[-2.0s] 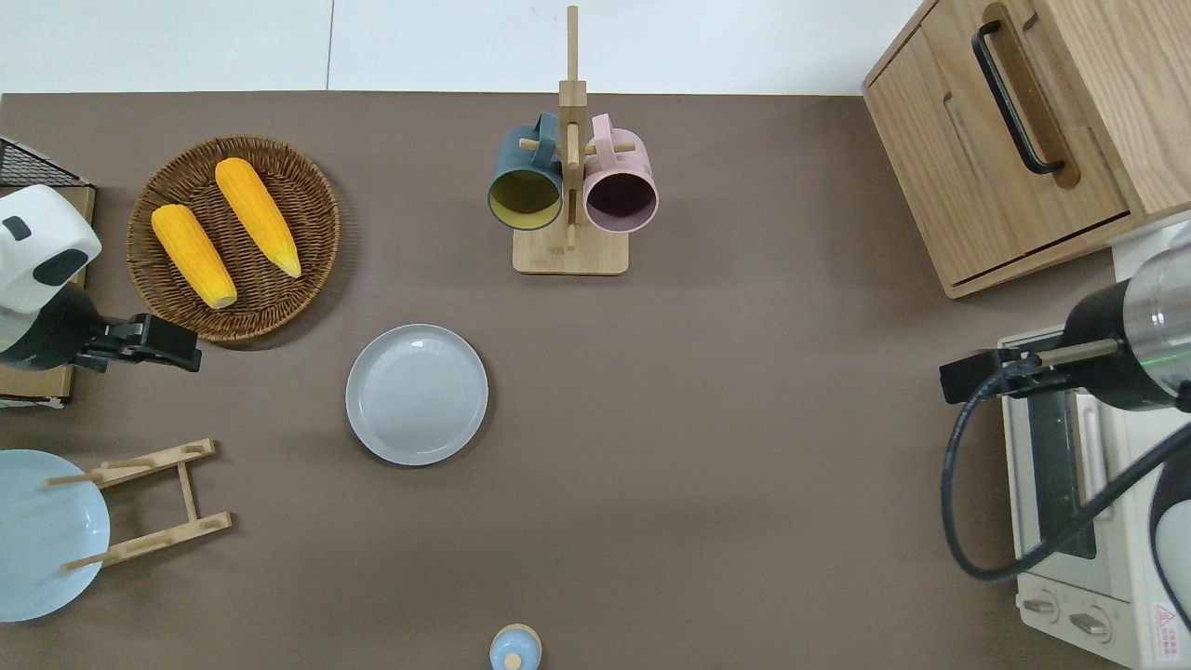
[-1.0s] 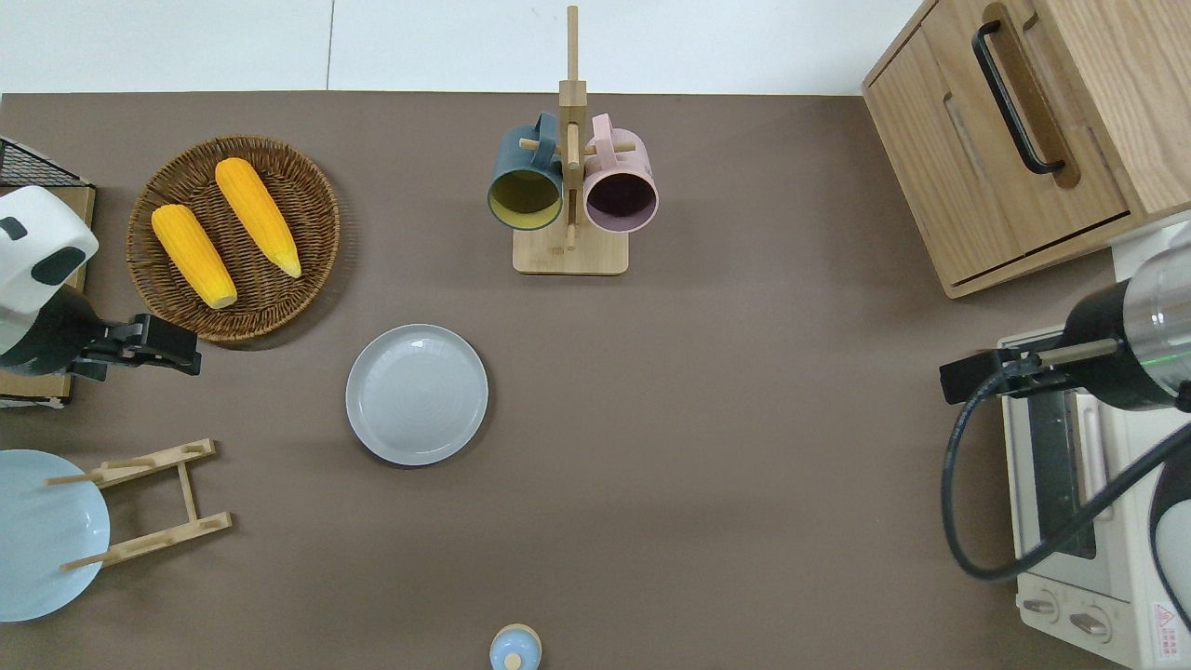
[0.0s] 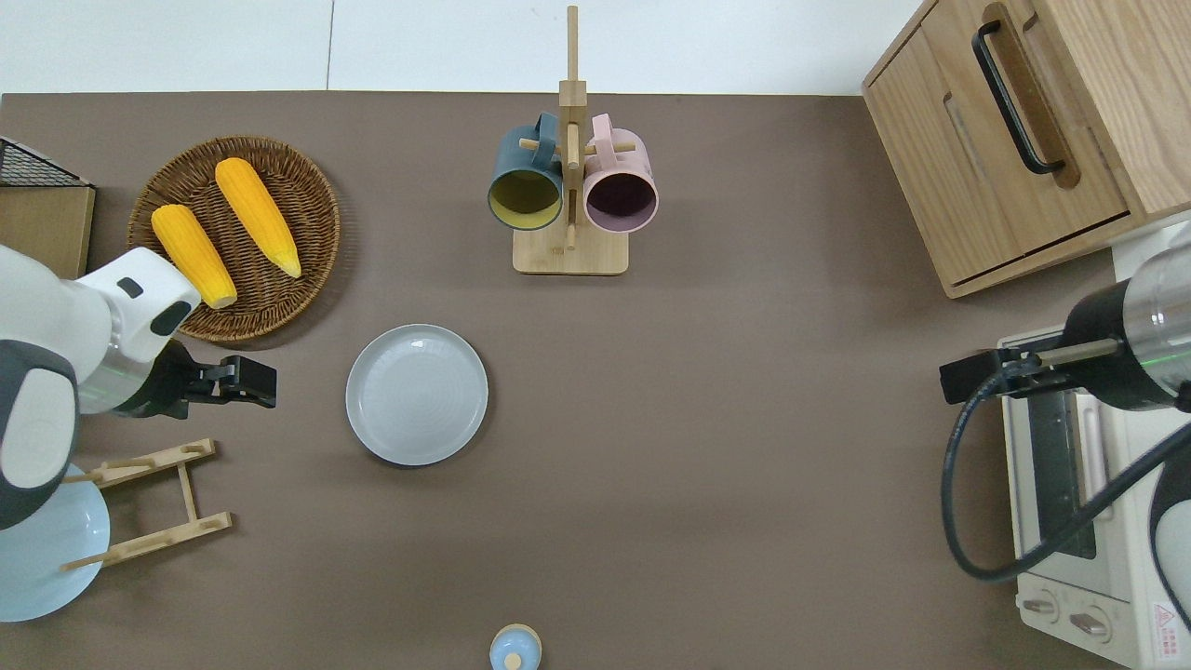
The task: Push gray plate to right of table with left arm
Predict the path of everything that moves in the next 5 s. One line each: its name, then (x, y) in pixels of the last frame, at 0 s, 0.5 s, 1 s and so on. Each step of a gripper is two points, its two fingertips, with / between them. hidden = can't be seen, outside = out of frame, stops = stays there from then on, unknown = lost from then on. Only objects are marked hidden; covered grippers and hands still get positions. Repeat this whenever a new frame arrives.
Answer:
gray plate: (417, 395) (417, 395) (417, 395) (417, 395) (417, 395) (417, 395) (423, 395) (426, 395) (444, 396) (481, 405) (517, 413)
robot's left gripper: (269, 400)/(188, 411) (296, 417)/(221, 436) (358, 419)/(290, 445) (371, 420)/(307, 447) (392, 416)/(332, 443) (390, 419)/(338, 441) (374, 426)/(366, 429) (373, 424)/(370, 426) (390, 427)/(387, 429) (429, 437)/(426, 439) (466, 449)/(463, 451)

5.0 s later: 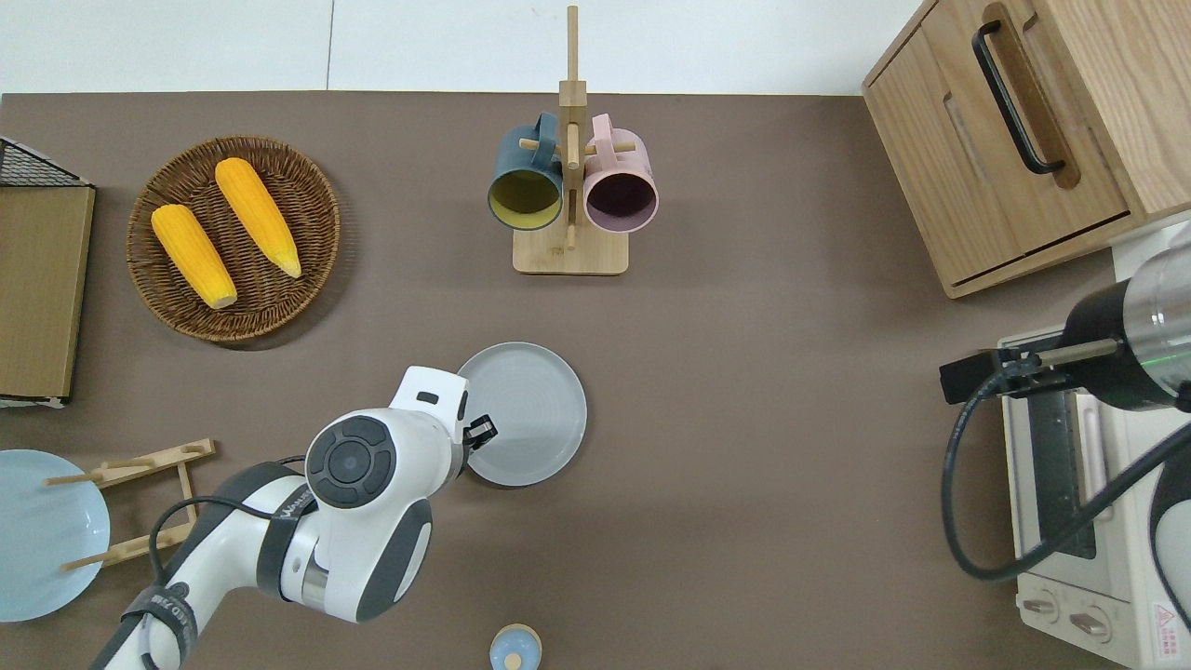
gray plate: (517, 413) (577, 418) (621, 419) (657, 425) (689, 423) (716, 433) (739, 430) stops
robot's left gripper: (466, 449)/(463, 451) (524, 457)/(521, 459) (572, 458)/(570, 461) (611, 467)/(608, 469) (642, 465)/(639, 467) (669, 477)/(667, 479) (694, 475)/(692, 477) (701, 470)/(689, 481) (716, 454)/(669, 497) (705, 448)/(655, 489) (662, 409)/(605, 449)

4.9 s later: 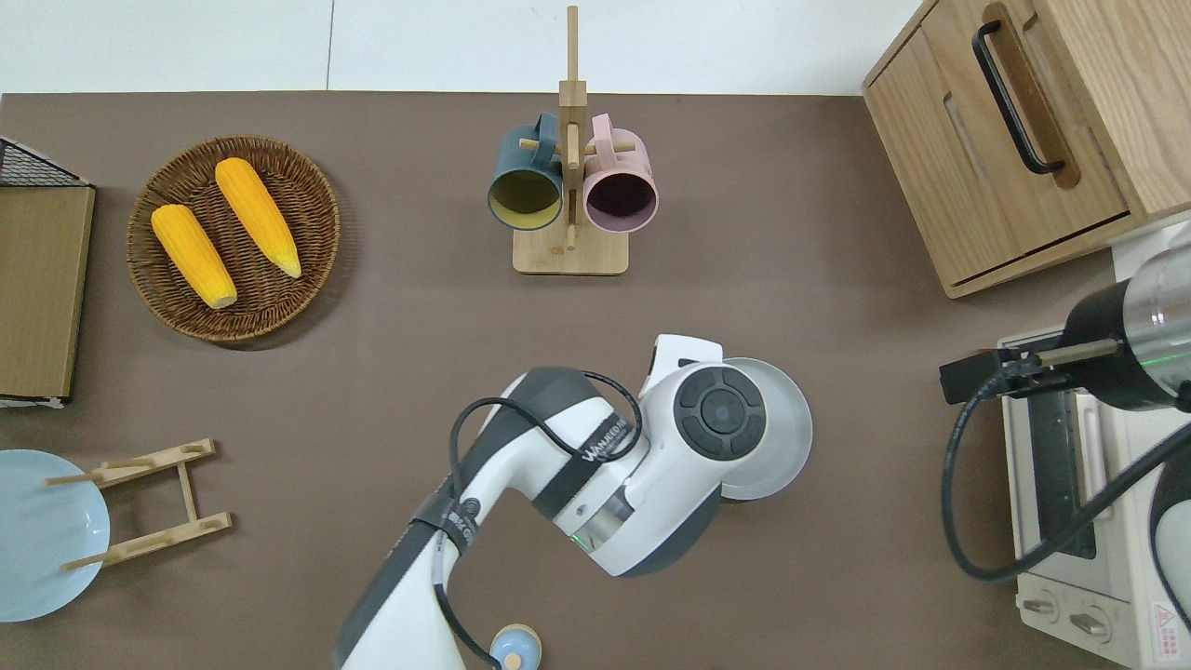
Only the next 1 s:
robot's left gripper: (672, 416)/(617, 457) (588, 375)/(519, 412) (477, 380)/(391, 410)

